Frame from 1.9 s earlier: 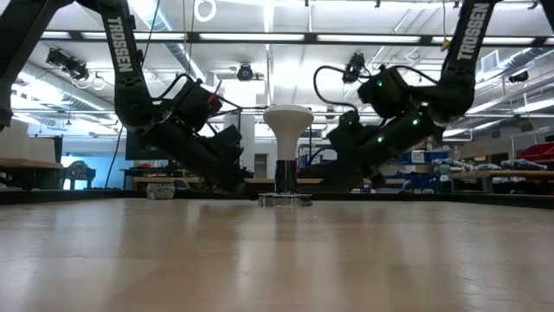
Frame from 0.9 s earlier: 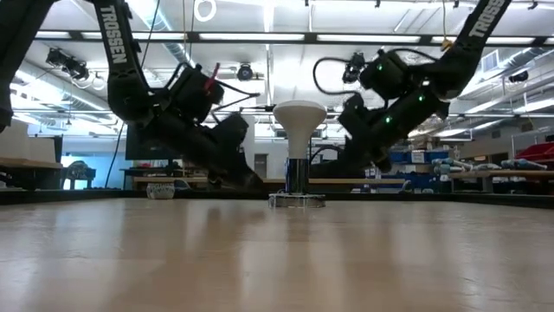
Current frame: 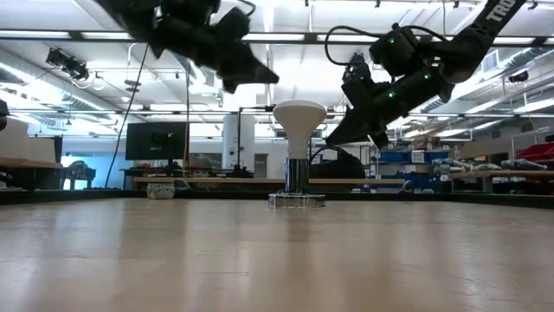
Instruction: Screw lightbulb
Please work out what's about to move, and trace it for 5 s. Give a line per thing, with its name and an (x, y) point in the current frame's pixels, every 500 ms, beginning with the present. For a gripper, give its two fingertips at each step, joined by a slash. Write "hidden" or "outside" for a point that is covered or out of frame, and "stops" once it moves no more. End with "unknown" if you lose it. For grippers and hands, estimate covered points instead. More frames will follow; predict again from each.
robot's left gripper: (277, 76)/(277, 76) (287, 102)/(287, 102) (286, 104)/(286, 104) (285, 106)/(285, 106) (284, 98)/(284, 98) (294, 85)/(294, 85) (289, 98)/(289, 98) stops
robot's right gripper: (327, 143)/(327, 143) (323, 129)/(323, 129) (326, 111)/(326, 112) (323, 104)/(323, 104) (325, 89)/(325, 89) (325, 108)/(325, 109) (319, 103)/(319, 104) (327, 106)/(328, 106) (325, 103)/(325, 103) (319, 88)/(319, 89) (319, 114)/(320, 114)

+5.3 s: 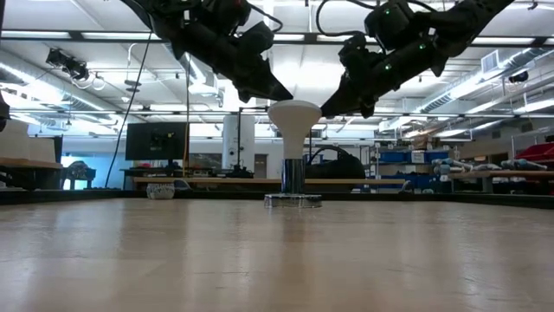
white light bulb: (294, 127) (288, 128) (286, 128) stops
chrome lamp socket base: (293, 187) (287, 187) (284, 187) stops
robot's left gripper: (289, 102)/(289, 102) (286, 106)/(286, 106) (286, 106)/(286, 106) (286, 106)/(286, 106) (289, 100)/(289, 100) (286, 79)/(286, 79) (280, 56)/(280, 56) (278, 25)/(278, 25) (274, 17)/(274, 17) (273, 12)/(273, 12) (256, 9)/(256, 9)
robot's right gripper: (317, 113)/(318, 114) (313, 102)/(313, 102) (312, 113)/(312, 113) (307, 105)/(307, 105) (311, 83)/(311, 83) (311, 76)/(311, 77) (310, 72)/(310, 73) stops

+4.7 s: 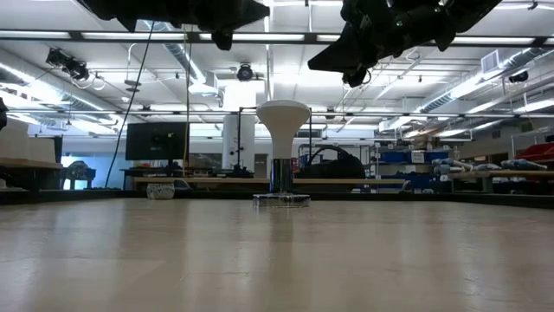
robot's left gripper: (269, 10)/(269, 10) (252, 13)/(252, 13) (249, 29)/(249, 29) (246, 35)/(246, 35) (246, 25)/(246, 25) (244, 7)/(244, 7) (233, 61)/(233, 61) (232, 81)/(232, 81) (238, 74)/(238, 74) (265, 73)/(265, 73) (280, 91)/(280, 91)
robot's right gripper: (310, 66)/(309, 66) (311, 68)/(311, 68) (311, 66)/(311, 68) (310, 63)/(310, 64) (310, 65)/(310, 65) (310, 65)/(310, 65) (316, 77)/(316, 78) (325, 65)/(325, 66) (325, 63)/(325, 64) (323, 72)/(323, 72) (308, 80)/(308, 81)

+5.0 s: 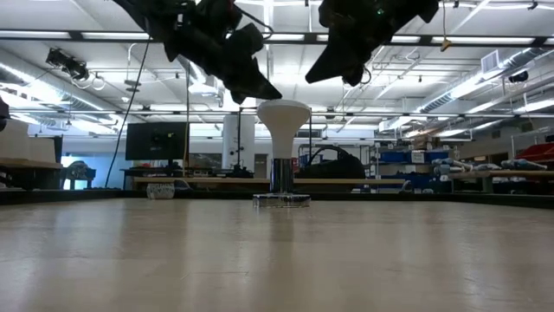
robot's left gripper: (280, 91)/(280, 91) (280, 97)/(280, 97) (280, 97)/(280, 97) (280, 98)/(280, 98) (280, 98)/(280, 98) (279, 100)/(279, 100) (279, 100)/(279, 100) (280, 94)/(280, 94) (276, 99)/(276, 99) (273, 104)/(273, 104) (273, 105)/(273, 105)
robot's right gripper: (308, 80)/(308, 81) (306, 79)/(306, 80) (305, 93)/(305, 93) (302, 92)/(302, 92) (301, 100)/(301, 101) (302, 111)/(302, 111) (312, 111)/(312, 111) (300, 83)/(300, 83) (296, 94)/(296, 94) (296, 113)/(296, 113) (306, 118)/(306, 118)

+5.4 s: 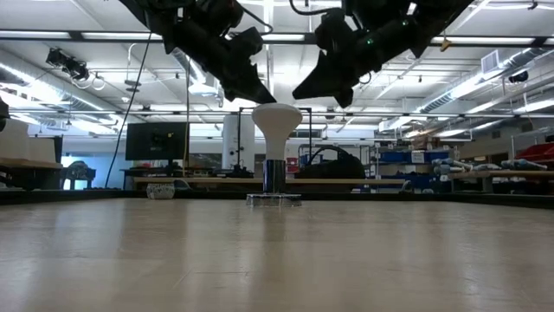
robot's right gripper: (294, 95)/(294, 95) (295, 111)/(295, 112) (305, 120)/(306, 120) (291, 94)/(291, 94) (293, 111)/(294, 112) (303, 110)/(303, 111) (287, 97)/(287, 98) (285, 108)/(286, 108) (299, 117)/(299, 118) (293, 94)/(293, 94) (291, 109)/(292, 109)

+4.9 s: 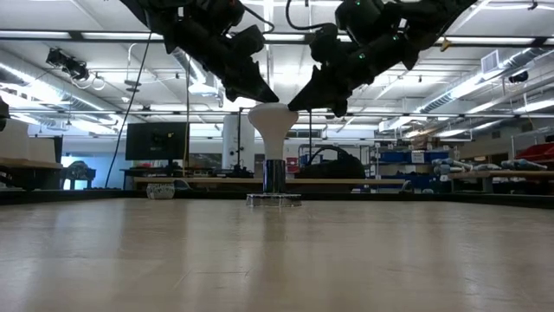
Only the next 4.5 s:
robot's right gripper: (290, 108)/(291, 109) (302, 121)/(302, 121) (288, 92)/(289, 93) (286, 106)/(286, 106) (295, 119)/(296, 119) (291, 97)/(291, 98) (288, 100)/(288, 100) (279, 102)/(279, 103) (284, 109)/(284, 109) (295, 121)/(295, 122)

